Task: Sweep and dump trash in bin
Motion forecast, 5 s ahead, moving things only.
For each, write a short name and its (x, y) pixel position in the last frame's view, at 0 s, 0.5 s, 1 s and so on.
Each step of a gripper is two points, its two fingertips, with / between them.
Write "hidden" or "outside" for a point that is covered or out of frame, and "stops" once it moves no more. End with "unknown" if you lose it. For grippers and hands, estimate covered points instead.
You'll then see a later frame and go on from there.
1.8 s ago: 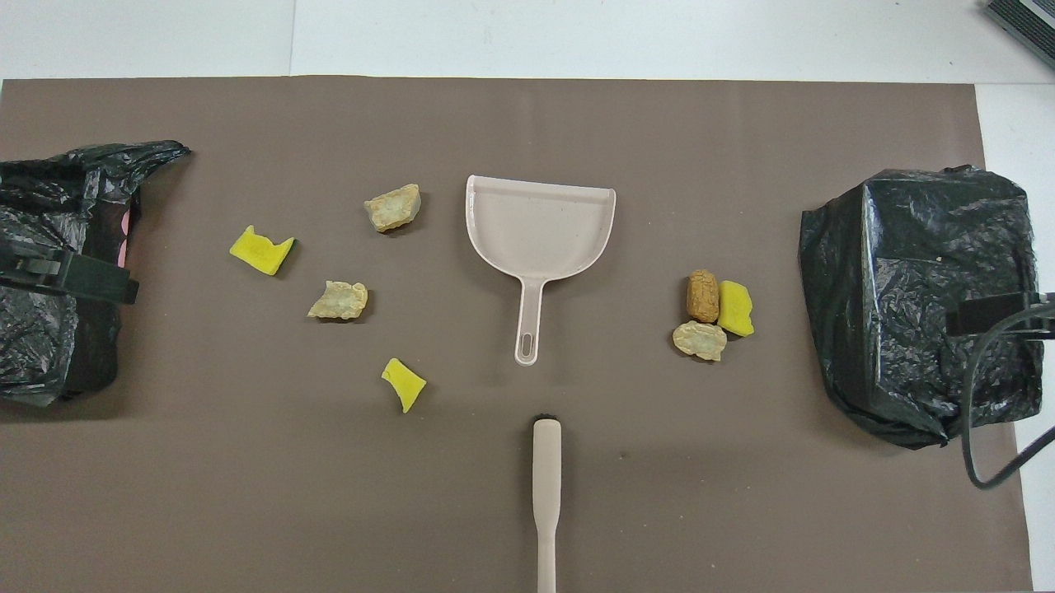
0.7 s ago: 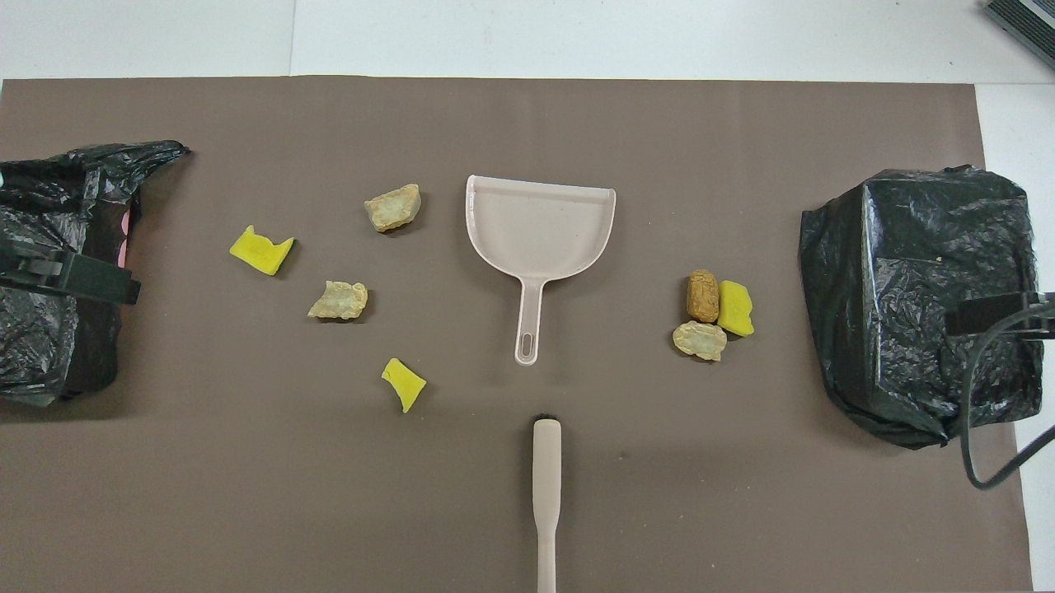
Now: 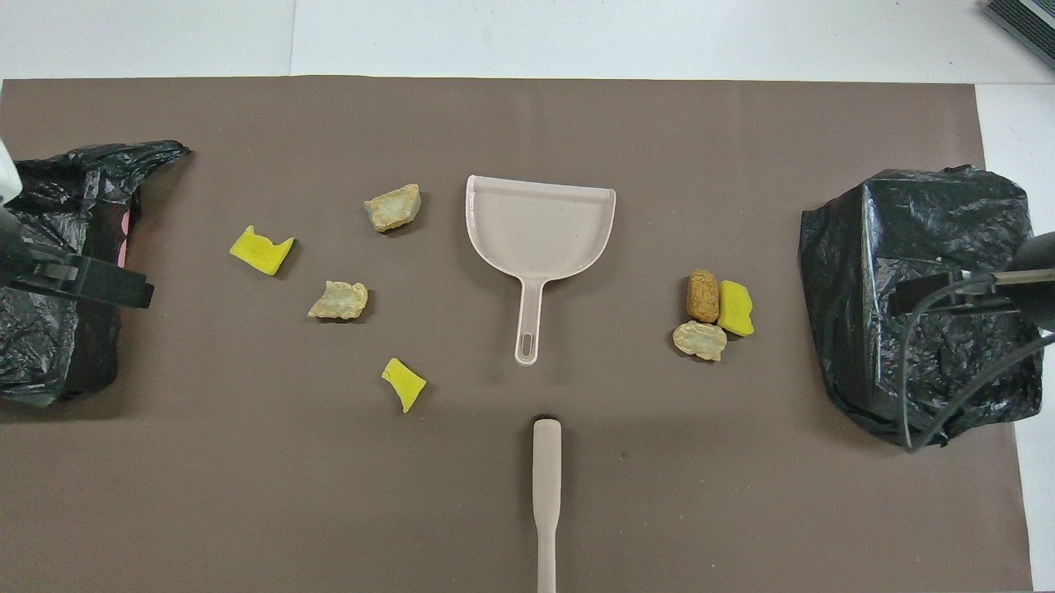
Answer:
beige dustpan: (539, 241) (539, 241) (539, 241) (539, 241) (539, 241) (539, 241) (539, 240) (540, 215) (598, 211) (615, 269) (583, 304)
beige hand brush: (546, 514) (546, 514) (546, 514) (546, 514) (546, 514) (546, 514) (545, 514) (541, 510) (478, 460) (360, 354) (252, 295)
robot's left gripper: (138, 294)/(44, 278) (239, 362)/(148, 343) (398, 433)/(312, 418) (512, 511)/(434, 501) (568, 553)/(499, 546) (576, 574)/(512, 566) (574, 569)/(515, 563) (549, 560)/(532, 559) (493, 508)/(474, 509) (372, 394)/(353, 396) (244, 317)/(225, 317)
robot's right gripper: (992, 301)/(901, 304) (863, 264)/(784, 260) (714, 277)/(647, 261) (616, 302)/(555, 287) (572, 320)/(512, 310) (561, 323)/(504, 314) (542, 322)/(522, 319) (575, 295)/(554, 298) (687, 284)/(669, 295) (716, 313)/(706, 331) (669, 329)/(662, 349)

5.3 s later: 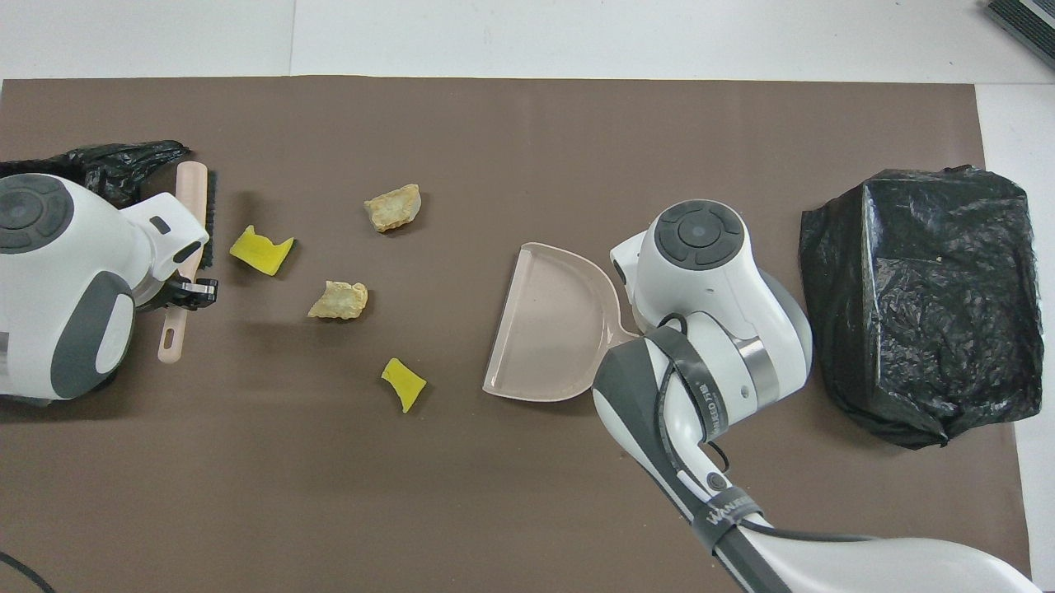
beige hand brush: (185, 259) (232, 295) (280, 332) (369, 363) (464, 402) (484, 422) (441, 456) (424, 488) (444, 472) (464, 436) (494, 420)
notched yellow sponge piece: (260, 250) (297, 258) (334, 266) (409, 288) (510, 310) (538, 316) (526, 315) (524, 318) (524, 324) (524, 328) (535, 330)
yellow sponge wedge: (404, 384) (404, 384) (404, 384) (404, 384) hidden hidden hidden (442, 410) (443, 407) (463, 380) (504, 364)
pale bread scrap: (338, 300) (340, 301) (343, 303) (423, 325) (552, 360) (560, 348) (559, 350) (559, 351) (560, 356) stops
robot's left gripper: (190, 301)/(170, 301) (193, 329)/(175, 327) (281, 371)/(264, 369) (381, 400)/(364, 401) (477, 442)/(460, 441) (507, 458)/(488, 457) (456, 495)/(438, 502) (456, 516)/(441, 529) (489, 496)/(476, 510) (489, 452)/(476, 464) (524, 453)/(507, 457)

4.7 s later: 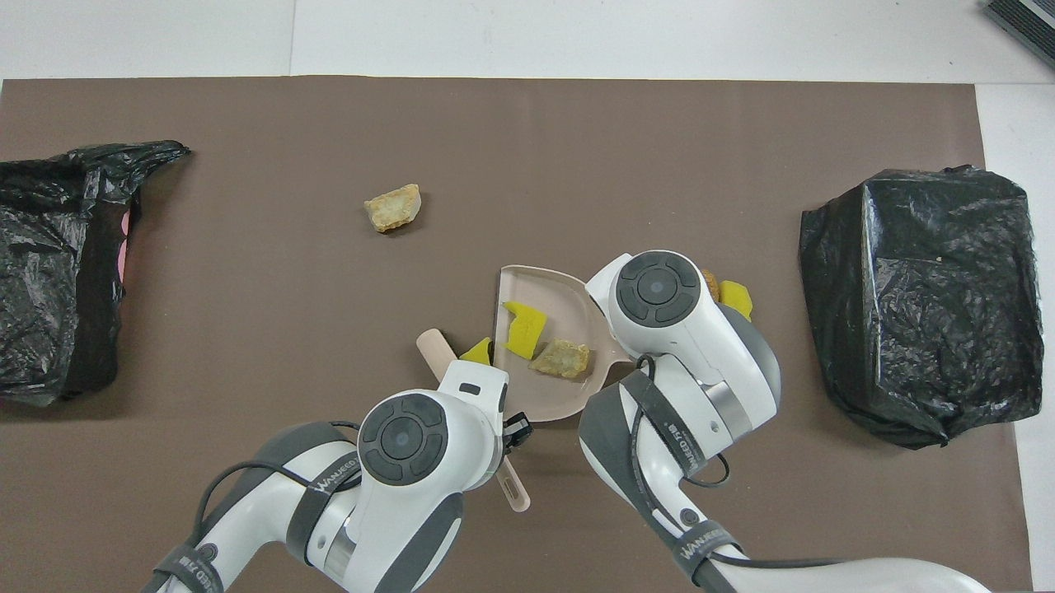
beige dustpan: (560, 346) (560, 346) (562, 343) (563, 340) (560, 334) (558, 333) (557, 333) (557, 333) (557, 333) (557, 333) (576, 312)
beige hand brush: (471, 417) (511, 423) (481, 387) (420, 333) (315, 250) (309, 221) (352, 261) (420, 333) (458, 364) (448, 369) (445, 415)
notched yellow sponge piece: (524, 328) (543, 331) (549, 326) (552, 322) (550, 317) (548, 315) (547, 315) (547, 315) (554, 318) (557, 320) (575, 300)
yellow sponge wedge: (478, 361) (524, 367) (505, 363) (489, 358) (486, 350) (483, 348) (483, 348) (492, 355) (514, 367) (523, 372) (535, 350)
pale bread scrap: (560, 359) (567, 361) (571, 360) (573, 358) (570, 354) (567, 353) (567, 352) (567, 352) (567, 354) (567, 354) (583, 337)
crusty bread chunk: (392, 208) (392, 208) (392, 208) (392, 208) (392, 208) (392, 208) (424, 242) (479, 302) (516, 320) (526, 321) (543, 297)
robot's left gripper: (504, 445)/(489, 454) (530, 460)/(512, 462) (518, 435)/(500, 437) (429, 373)/(410, 372) (297, 285)/(279, 281) (284, 255)/(268, 247) (331, 295)/(319, 284) (393, 370)/(381, 359) (463, 410)/(448, 401) (448, 409)/(430, 404) (453, 456)/(433, 456)

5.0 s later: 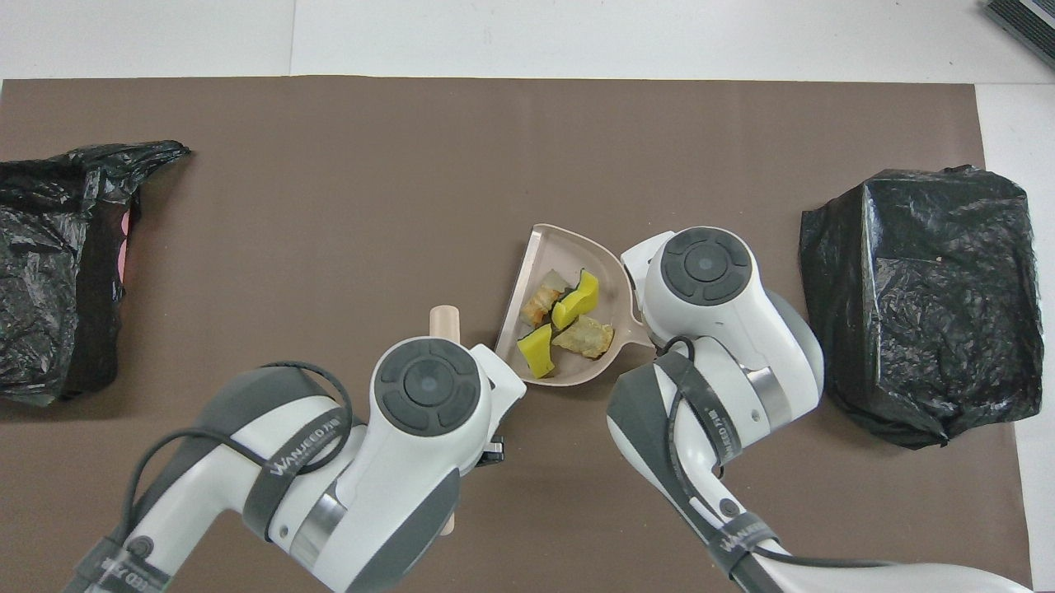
beige dustpan: (577, 311) (659, 257) (830, 239) (963, 271) (1011, 281) (1022, 287) (1025, 292) (1034, 281) (1041, 276) (1033, 293) (970, 294)
beige hand brush: (445, 417) (486, 503) (498, 536) (494, 545) (494, 551) stops
notched yellow sponge piece: (575, 300) (662, 247) (838, 232) (989, 261) (1033, 270) (1028, 277) (982, 289) (990, 290) (972, 302) hidden hidden
yellow sponge wedge: (536, 349) (611, 296) (778, 276) (928, 309) (987, 326) (997, 339) (962, 360) (959, 362) (965, 370) stops
pale bread scrap: (584, 336) (663, 290) (830, 278) (982, 309) (1035, 315) (1041, 318) (999, 344) (990, 355) (993, 348) hidden hidden
crusty bread chunk: (544, 296) (624, 241) (792, 223) (940, 253) (986, 269) (984, 283) (931, 295) (926, 295) (926, 295) (926, 295) hidden
robot's left gripper: (455, 459)/(435, 459) (504, 559)/(484, 561) outside outside outside (520, 586)/(474, 590) (475, 453)/(403, 450) (340, 354)/(256, 341) (197, 294)/(100, 281) (139, 252)/(40, 241) (128, 302)/(27, 283)
robot's right gripper: (674, 330)/(667, 350) (757, 300)/(747, 320) (942, 291)/(929, 310) outside outside outside outside outside outside outside outside

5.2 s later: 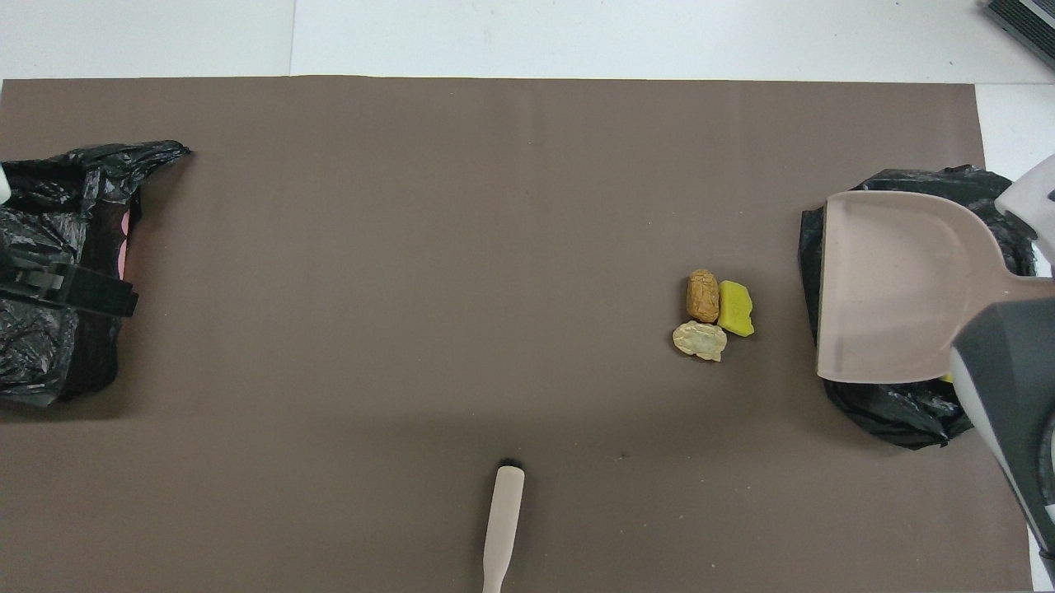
beige dustpan: (920, 288) (783, 239) (652, 218) (536, 217) (489, 225) stops
robot's left gripper: (122, 303)/(21, 285) (120, 303)/(19, 286) (121, 305)/(20, 287) (120, 307)/(19, 290) (120, 307)/(19, 289) (118, 307)/(18, 290) (137, 301)/(37, 280) (258, 273)/(165, 250) (407, 276)/(331, 254) (504, 295)/(440, 282) (509, 296)/(446, 286)
robot's right gripper: outside (895, 308)/(875, 328) (704, 329)/(679, 335) (545, 299)/(523, 298) (497, 307)/(477, 308) (511, 303)/(464, 304) (558, 319)/(490, 320) (580, 444)/(506, 445) (553, 553)/(484, 546) outside outside

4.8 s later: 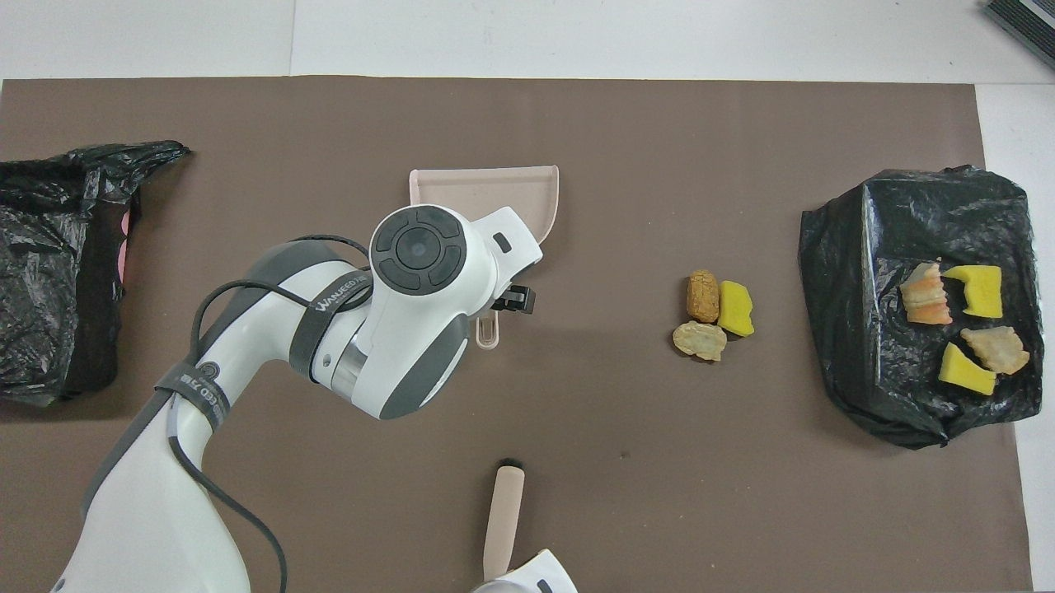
beige dustpan: (485, 227) (485, 227) (485, 227) (490, 223) (504, 227) (519, 260) (524, 291) (524, 313) (521, 331) stops
beige hand brush: (496, 557) (496, 557) (498, 544) (570, 504) (669, 443) (767, 378) (765, 358) (710, 371) (643, 384) (588, 391) (619, 371)
brown nugget: (702, 295) (702, 295) (702, 295) (702, 295) (702, 295) (702, 295) (702, 295) (664, 297) (611, 293) (574, 270) (586, 302)
yellow sponge chunk: (735, 308) (735, 308) (735, 308) (735, 308) (735, 308) (735, 308) (732, 305) (687, 318) (624, 327) (560, 335) (541, 332)
pale oval bread scrap: (699, 341) (699, 341) (699, 341) (699, 341) (699, 341) (699, 341) (699, 341) (668, 359) (617, 375) (566, 386) (559, 379)
robot's left gripper: (509, 299)/(446, 288) (506, 296)/(444, 286) (514, 295)/(455, 290) (495, 294)/(474, 292) (481, 288)/(460, 282) (461, 317)/(446, 301) (452, 331)/(444, 311) (445, 351)/(438, 331) (443, 369)/(437, 349) stops
robot's right gripper: outside outside outside/(479, 591) (555, 557)/(537, 553) (675, 485)/(656, 482) (795, 413)/(776, 414) (789, 383)/(771, 386) (734, 399)/(718, 402) (653, 420)/(637, 421) (587, 427)/(571, 426) (616, 428)/(599, 430)

